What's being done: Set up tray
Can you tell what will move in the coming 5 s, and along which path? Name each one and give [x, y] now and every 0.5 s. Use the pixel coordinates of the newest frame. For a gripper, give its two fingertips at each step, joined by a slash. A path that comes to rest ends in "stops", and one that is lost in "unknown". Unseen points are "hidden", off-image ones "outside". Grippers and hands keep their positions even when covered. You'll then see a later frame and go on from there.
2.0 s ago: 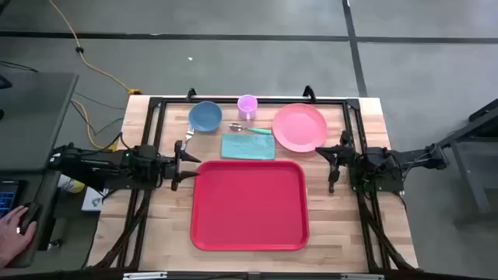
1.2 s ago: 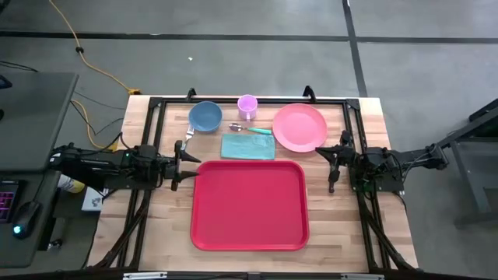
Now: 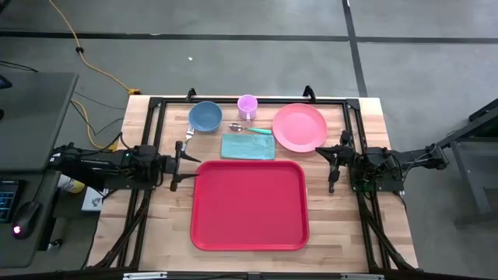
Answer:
robot's left gripper: [201, 162]/[199, 176] [201, 159]/[200, 172] [201, 158]/[201, 169] [200, 151]/[201, 162] stops
robot's right gripper: [315, 149]/[315, 149] [315, 149]/[315, 149] [315, 151]/[315, 151] [316, 149]/[316, 149] [320, 142]/[320, 142] [320, 142]/[320, 142] [319, 141]/[319, 141] [297, 134]/[303, 127] [257, 136]/[267, 128] [240, 130]/[251, 123] [240, 127]/[252, 123]

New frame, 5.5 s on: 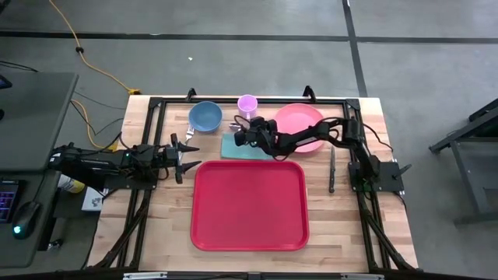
purple cup: [247, 107] [247, 107] [247, 107] [247, 107] [251, 107] [256, 112] [265, 130] [275, 149] [284, 167] [276, 165] [272, 162]
robot's right gripper: [241, 124]/[252, 120] [239, 119]/[250, 116] [242, 119]/[248, 117] [244, 118]/[247, 117] [244, 118]/[245, 118] [240, 119]/[240, 119] [225, 135]/[225, 135] [237, 174]/[237, 174] [267, 181]/[267, 181] [253, 177]/[253, 177] [254, 168]/[254, 168]

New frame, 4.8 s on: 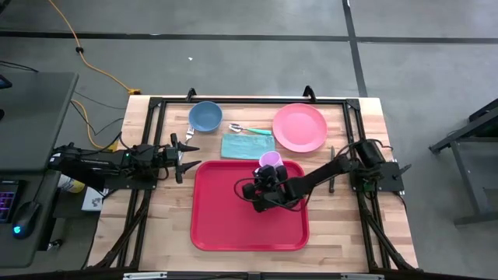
purple cup: [271, 163] [272, 165] [275, 171] [274, 173] [273, 176] [271, 179] [270, 182] [279, 188] stops
robot's right gripper: [253, 171]/[253, 171] [254, 173]/[254, 173] [257, 182]/[257, 182] [256, 185]/[257, 185] [253, 187]/[258, 184] [251, 189]/[258, 184] [254, 201]/[260, 194] [257, 195]/[262, 187] [279, 177]/[286, 172] [287, 183]/[294, 177] [283, 185]/[289, 179]

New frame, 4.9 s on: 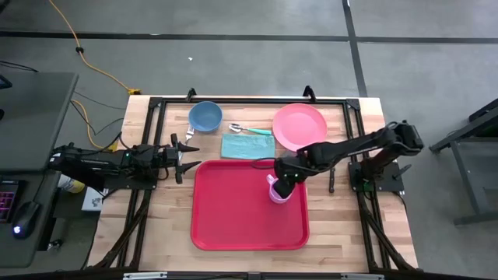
purple cup: [279, 191] [280, 189] [278, 188] [276, 187] [279, 183] [280, 180] [280, 180] [281, 179] [283, 177] [285, 176] [287, 173]
robot's right gripper: [284, 185]/[290, 179] [281, 179]/[287, 174] [283, 179]/[284, 177] [284, 176]/[284, 176] [287, 168]/[287, 168] [291, 169]/[291, 169] [287, 171]/[293, 167] [282, 174]/[289, 169] [286, 171]/[289, 169] [292, 169]/[292, 169] [295, 165]/[295, 165]

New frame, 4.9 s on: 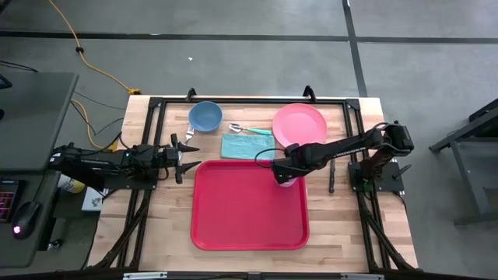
robot's right gripper: [296, 168]/[296, 168] [298, 164]/[298, 164] [300, 165]/[300, 165] [295, 166]/[302, 163] [306, 142]/[317, 139] [344, 114]/[355, 116] [318, 132]/[324, 136] [310, 146]/[316, 150] [313, 149]/[319, 152] [309, 146]/[315, 150] [305, 142]/[311, 145]

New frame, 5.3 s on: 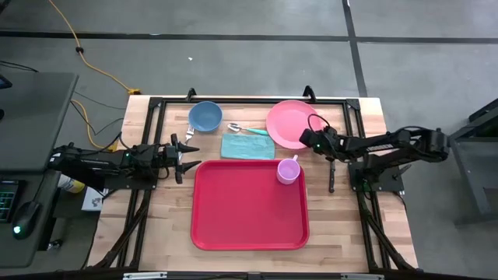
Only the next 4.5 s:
pink plate: [293, 124] [291, 125] [289, 124] [290, 121] [290, 109] [282, 97] [267, 141] [271, 191] [266, 208] [256, 216]
robot's right gripper: [307, 140]/[310, 143] [309, 141]/[309, 141] [309, 139]/[309, 139] [311, 131]/[311, 131] [313, 118]/[313, 118] [309, 105]/[309, 105] [296, 136]/[296, 136] [299, 172]/[299, 172] [288, 205]/[288, 205] [278, 203]/[278, 203]

